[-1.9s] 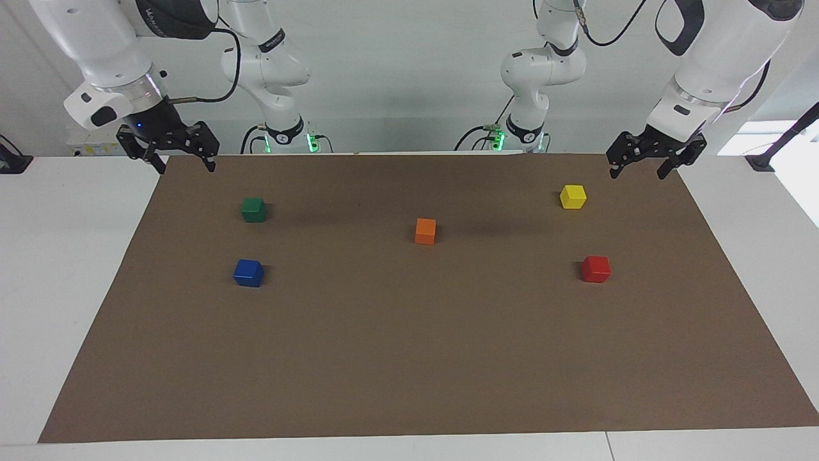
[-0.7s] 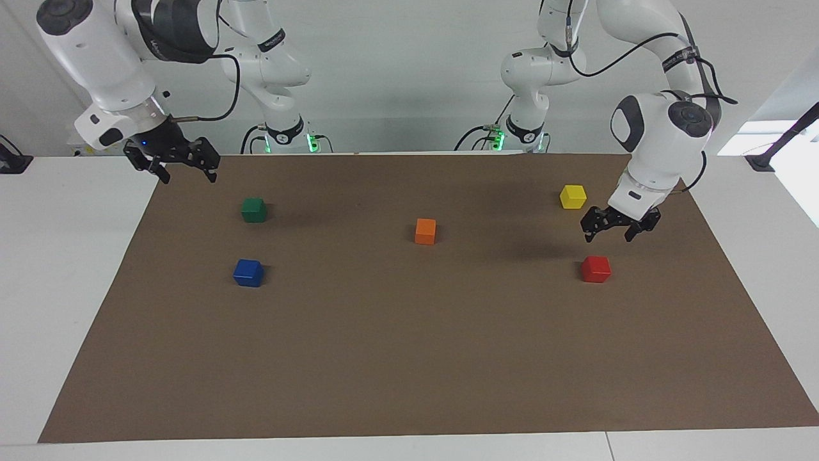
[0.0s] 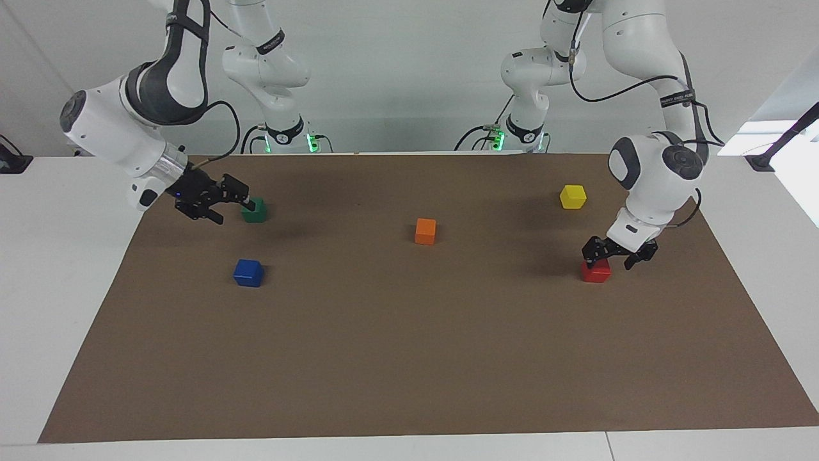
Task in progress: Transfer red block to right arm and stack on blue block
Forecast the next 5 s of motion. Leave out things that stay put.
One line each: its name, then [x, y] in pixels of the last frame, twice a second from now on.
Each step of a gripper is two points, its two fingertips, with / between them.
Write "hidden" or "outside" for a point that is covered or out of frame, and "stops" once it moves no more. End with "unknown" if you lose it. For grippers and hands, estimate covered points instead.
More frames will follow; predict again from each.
red block: [596, 269] [598, 269] [590, 245] [530, 180] [481, 154] [447, 149] [444, 149] stops
robot's left gripper: [590, 267]/[625, 267] [586, 273]/[609, 273] [585, 254]/[600, 247] [524, 179]/[530, 166] [475, 161]/[477, 144] [442, 163]/[439, 146] [446, 164]/[442, 147] [439, 161]/[435, 143] [439, 162]/[434, 144] [439, 162]/[434, 144] [473, 167]/[460, 137]
robot's right gripper: [224, 221]/[254, 208] [273, 227]/[290, 206] [320, 213]/[321, 188] [389, 192]/[380, 168] [416, 166]/[398, 142] [442, 151]/[423, 130] [445, 157]/[424, 136] [450, 163]/[430, 142] [452, 160]/[435, 142] stops

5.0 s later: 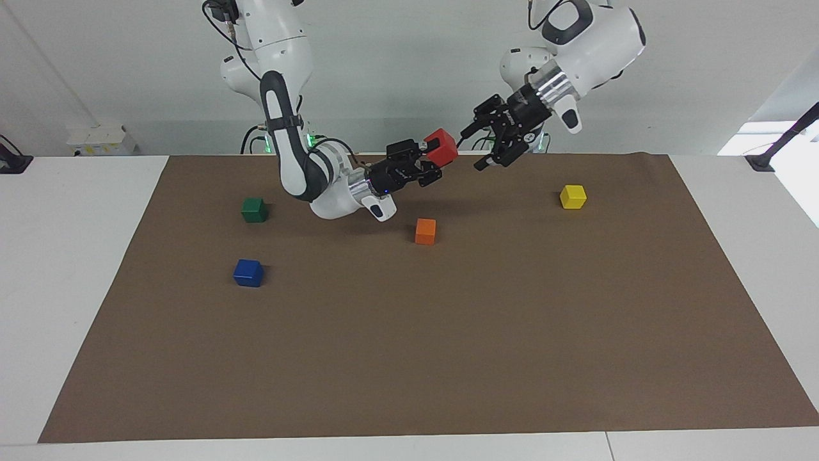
red block: [440, 147] [420, 150] [366, 170] [302, 198] [255, 222] [233, 244] [236, 258] [239, 263] stops
robot's left gripper: [479, 168]/[465, 138] [542, 183]/[531, 160] [585, 182]/[596, 164] [601, 161]/[638, 151] [610, 154]/[653, 147] [596, 159]/[641, 154] [602, 162]/[647, 159] [613, 171]/[657, 168] stops
robot's right gripper: [453, 155]/[440, 142] [431, 166]/[427, 151] [367, 182]/[373, 165] [284, 203]/[300, 191] [225, 223]/[249, 220] [222, 256]/[246, 257] [227, 265]/[249, 267] [230, 268]/[252, 270] [228, 271]/[251, 273] [217, 265]/[253, 270] [201, 248]/[242, 251]

